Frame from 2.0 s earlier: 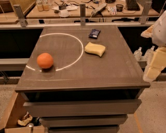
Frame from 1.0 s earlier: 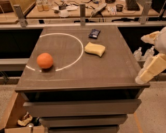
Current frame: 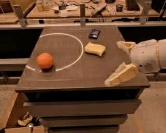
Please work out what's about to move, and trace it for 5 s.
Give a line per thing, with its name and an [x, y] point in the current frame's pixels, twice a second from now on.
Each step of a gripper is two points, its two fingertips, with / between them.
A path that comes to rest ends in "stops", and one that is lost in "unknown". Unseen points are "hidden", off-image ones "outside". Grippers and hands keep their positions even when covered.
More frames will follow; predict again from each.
robot gripper: [107, 83]/[118, 43] [103, 84]/[116, 45] [94, 85]/[111, 48] [80, 84]/[100, 51] [66, 83]/[88, 52] [54, 81]/[78, 51] [46, 80]/[71, 51] [42, 78]/[67, 51] [41, 74]/[63, 52] [41, 69]/[58, 53] [42, 65]/[53, 54]

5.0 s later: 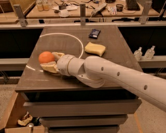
orange: [47, 59] [49, 58] [59, 52] [68, 48] [74, 46] [79, 44] [83, 43] [88, 43] [92, 41] [94, 37] [96, 34]
robot gripper: [42, 65]/[53, 54] [43, 64]/[55, 53] [52, 59]/[66, 48] [61, 55]/[76, 44] [67, 52]/[82, 42] [71, 50]/[87, 41] [75, 48]/[92, 39] [81, 47]/[96, 40] [84, 45]/[100, 38] [87, 41]/[102, 35] [88, 38]/[104, 31]

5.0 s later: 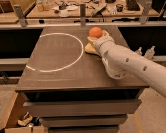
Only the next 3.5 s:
orange: [96, 34] [96, 35] [96, 37] [96, 38] [96, 38] [91, 35] [83, 34] [81, 39]
robot gripper: [88, 38]/[104, 31] [89, 39]/[103, 33] [89, 40]/[103, 35] [89, 41]/[103, 36] [89, 42]/[103, 37] [92, 39]/[98, 37] [93, 37]/[96, 36] [97, 36]/[100, 34]

